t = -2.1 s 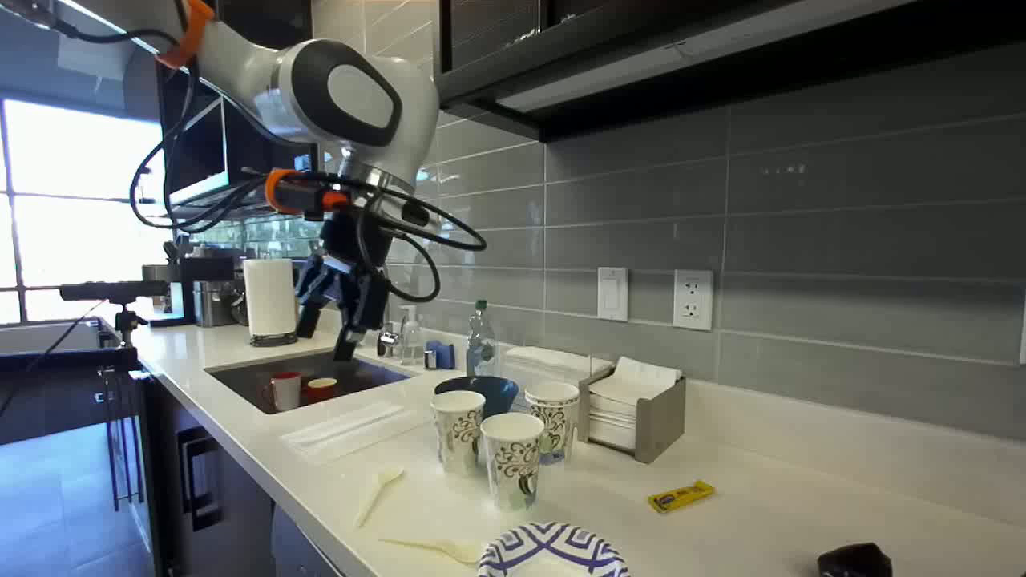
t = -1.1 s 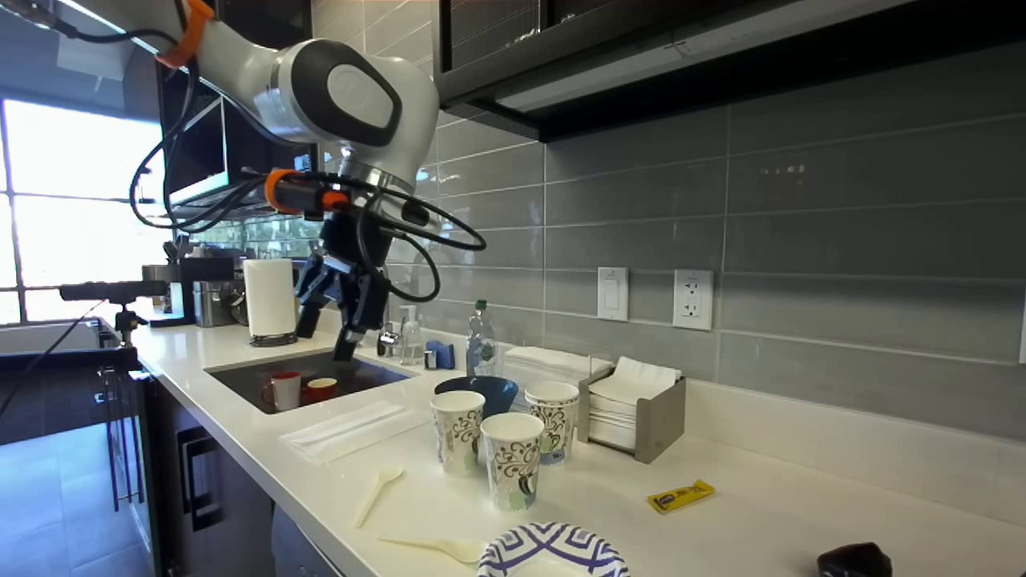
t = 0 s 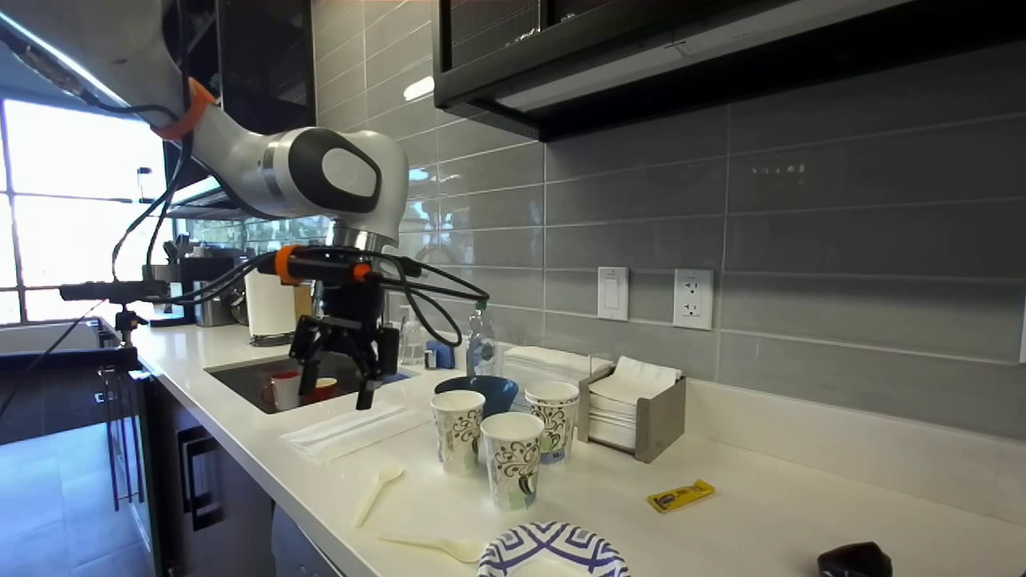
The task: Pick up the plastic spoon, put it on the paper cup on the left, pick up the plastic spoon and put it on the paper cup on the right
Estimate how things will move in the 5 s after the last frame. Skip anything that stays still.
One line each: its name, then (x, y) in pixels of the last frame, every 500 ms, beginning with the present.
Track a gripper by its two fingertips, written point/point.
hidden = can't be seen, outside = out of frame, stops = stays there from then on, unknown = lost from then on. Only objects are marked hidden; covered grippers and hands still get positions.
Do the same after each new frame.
white plastic spoon: (378, 495) (378, 495) (378, 495) (378, 495) (378, 495) (378, 495) (378, 495) (377, 495) (373, 469) (367, 419) (387, 371)
gripper: (362, 408)/(310, 396) (388, 412)/(339, 402) (398, 429)/(348, 420) (395, 450)/(346, 439) (397, 470)/(347, 457) (396, 486)/(346, 472) (386, 496)/(352, 485) (374, 496)/(367, 494) (377, 486)/(370, 484) (369, 430)/(361, 429) (387, 367)/(379, 366)

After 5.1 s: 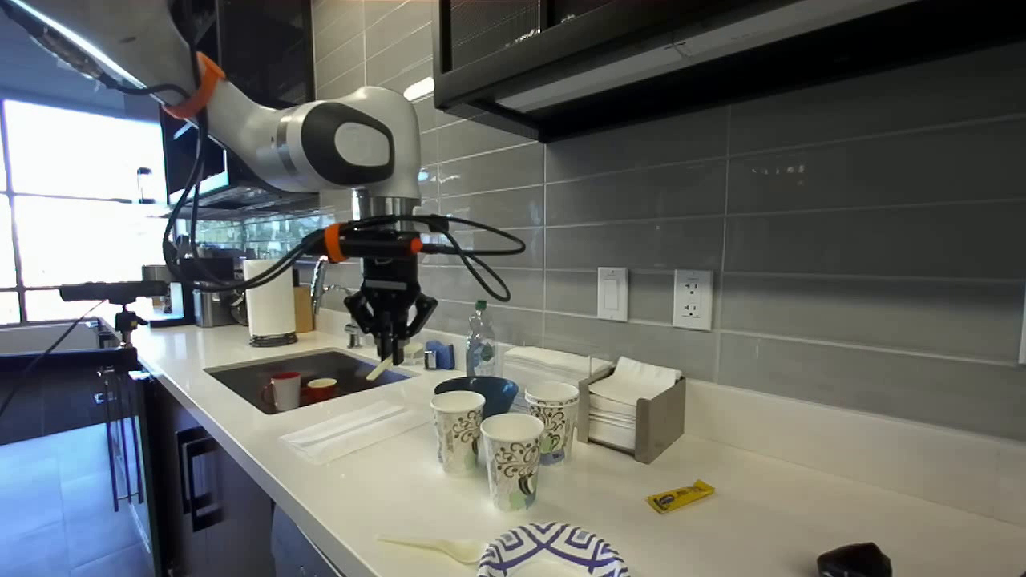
white plastic spoon: (394, 359) (425, 369) (445, 384) (450, 392) stops
gripper: (398, 363)/(390, 362) (429, 372)/(422, 371) (447, 388)/(440, 387) (452, 395)/(445, 395) (451, 396)/(443, 396) (454, 399)/(442, 397) (468, 391)/(430, 387) (437, 390)/(388, 381) (367, 442)/(329, 417) (359, 492)/(339, 457) (362, 508)/(350, 469)

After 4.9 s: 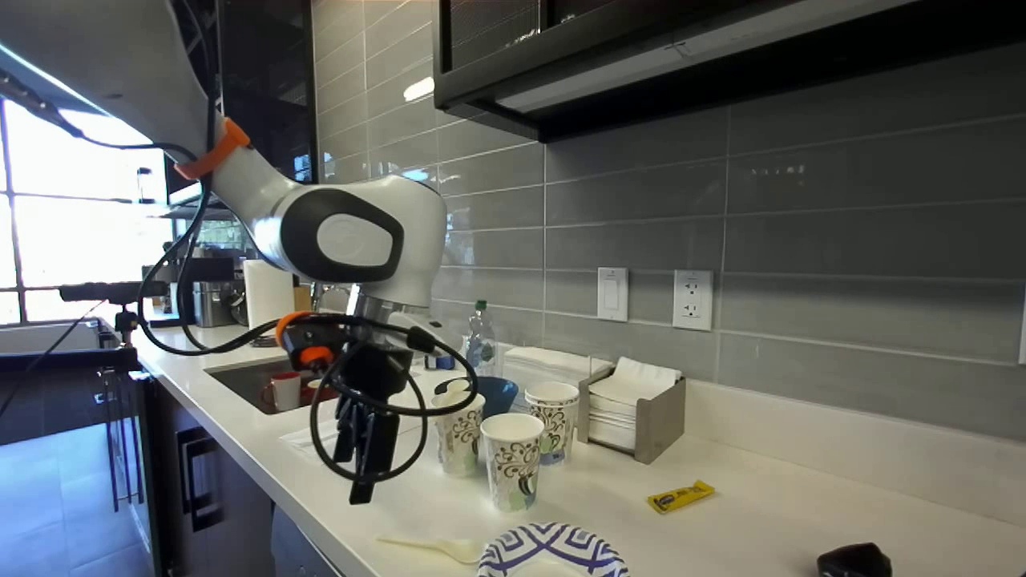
white plastic spoon: (436, 548) (436, 548) (436, 548) (436, 548) (436, 548) (436, 548) (432, 543) (428, 539) (421, 504) (412, 454) (413, 437)
gripper: (359, 499)/(343, 462) (373, 533)/(371, 489) (381, 547)/(389, 502) (399, 541)/(410, 498) (410, 549)/(420, 508) (411, 561)/(420, 529) (416, 552)/(418, 544) (417, 548)/(419, 542) (403, 516)/(405, 510) (399, 461)/(398, 458) (409, 443)/(407, 440)

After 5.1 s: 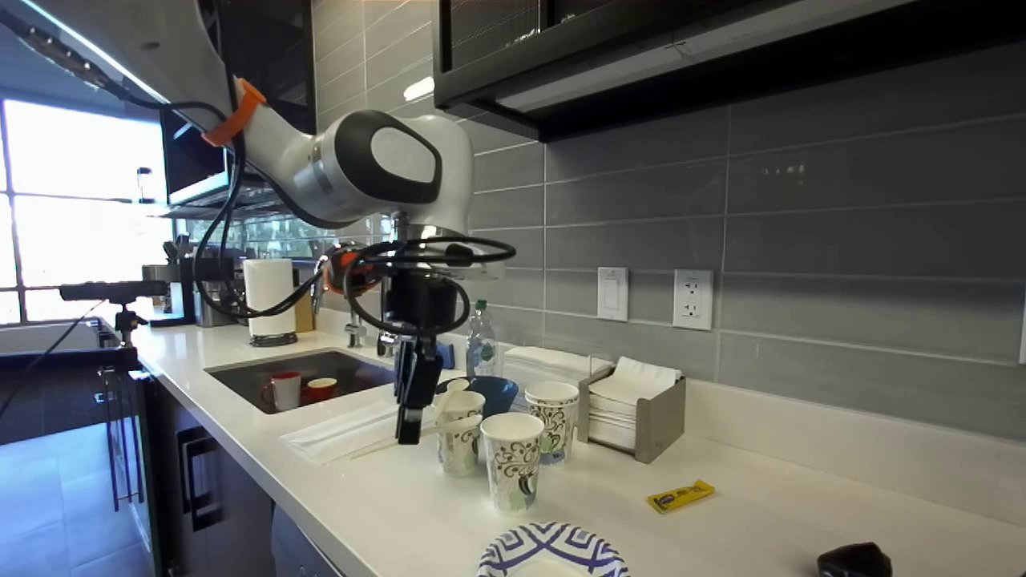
white plastic spoon: (414, 436) (434, 416) (457, 406) (474, 403) (491, 409) (500, 416) (505, 422) stops
gripper: (409, 442)/(407, 440) (428, 420)/(424, 419) (454, 409)/(448, 408) (475, 405)/(467, 404) (491, 413)/(483, 412) (501, 420)/(493, 420) (505, 426)/(497, 426) (508, 428)/(498, 427) (526, 419)/(486, 415) (513, 379)/(458, 377) (459, 336)/(409, 334)

